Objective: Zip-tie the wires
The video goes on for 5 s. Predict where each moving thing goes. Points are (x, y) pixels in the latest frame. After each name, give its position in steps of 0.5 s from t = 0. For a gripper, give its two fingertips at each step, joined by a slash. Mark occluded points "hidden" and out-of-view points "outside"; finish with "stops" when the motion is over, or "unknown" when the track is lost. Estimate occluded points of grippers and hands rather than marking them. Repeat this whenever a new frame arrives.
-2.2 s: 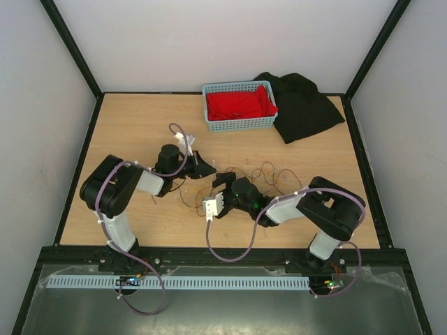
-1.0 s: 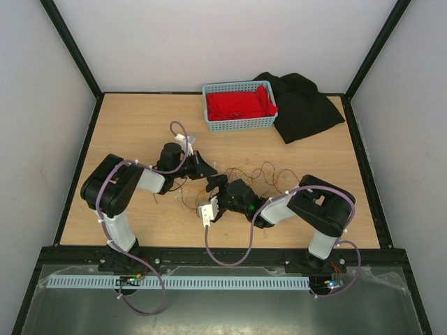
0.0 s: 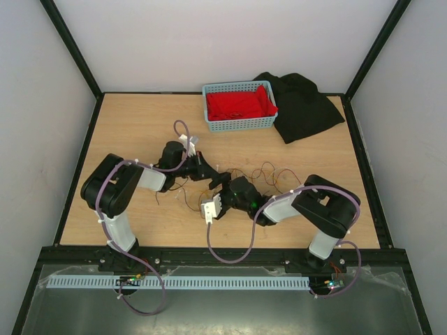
robot's right gripper: (213, 196)/(210, 177) (212, 195)/(209, 176) (211, 198)/(208, 179) (212, 205)/(211, 184) (209, 209)/(208, 187) (218, 214)/(218, 192) (209, 222)/(209, 200) (201, 230)/(202, 214) (201, 227)/(204, 215) (191, 216)/(191, 216) (184, 216)/(184, 216)

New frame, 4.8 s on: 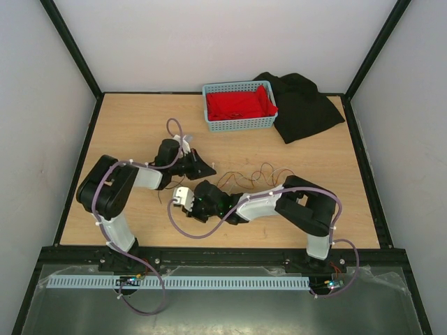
white zip tie: (211, 190) (210, 191) (212, 195) (212, 197) stops
robot's right gripper: (187, 215)/(187, 215) (182, 224)/(181, 219) (191, 230)/(189, 216) (209, 227)/(210, 207) (219, 225)/(223, 212) (219, 219)/(222, 202) (219, 215)/(220, 201) (210, 214)/(210, 201) (207, 212)/(208, 200) stops

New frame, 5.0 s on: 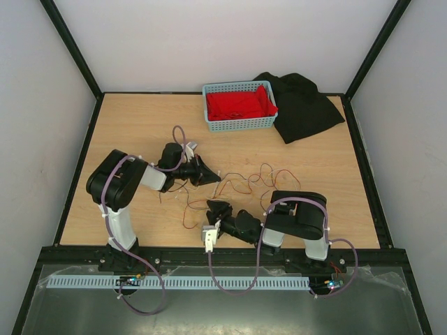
white zip tie: (212, 199) (210, 199) (210, 199) (210, 199) (211, 198) (212, 196) (214, 194) stops
robot's right gripper: (205, 212)/(206, 202) (202, 210)/(203, 202) (203, 209)/(205, 201) (204, 208)/(205, 203) (203, 207)/(204, 203) (203, 206)/(203, 205) (204, 202)/(204, 202) (210, 207)/(210, 207) (215, 205)/(215, 205) (216, 205)/(216, 205) (217, 208)/(217, 208)

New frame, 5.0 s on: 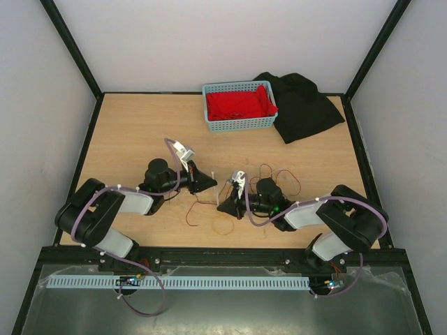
white zip tie: (216, 192) (216, 195) (216, 195) (216, 198) (216, 199) stops

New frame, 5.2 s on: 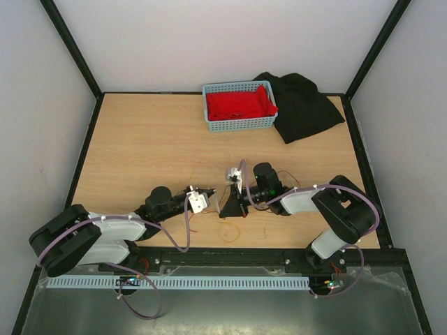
robot's left gripper: (215, 189)/(215, 189) (215, 189)/(215, 189) (215, 189)/(216, 190) (215, 189)/(216, 189) (216, 191)/(216, 191) (216, 191)/(216, 191) (217, 192)/(217, 193) (218, 195)/(218, 195) (219, 197)/(219, 197) stops

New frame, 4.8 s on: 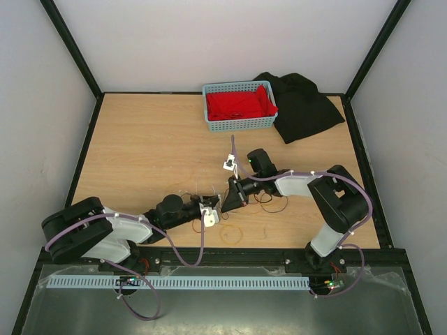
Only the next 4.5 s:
robot's right gripper: (221, 210)/(221, 210) (221, 209)/(221, 209) (222, 210)/(222, 210) (224, 212)/(224, 210) (226, 205)/(229, 200) (221, 193)/(225, 186) (219, 197)/(221, 192) (218, 198)/(220, 195) stops

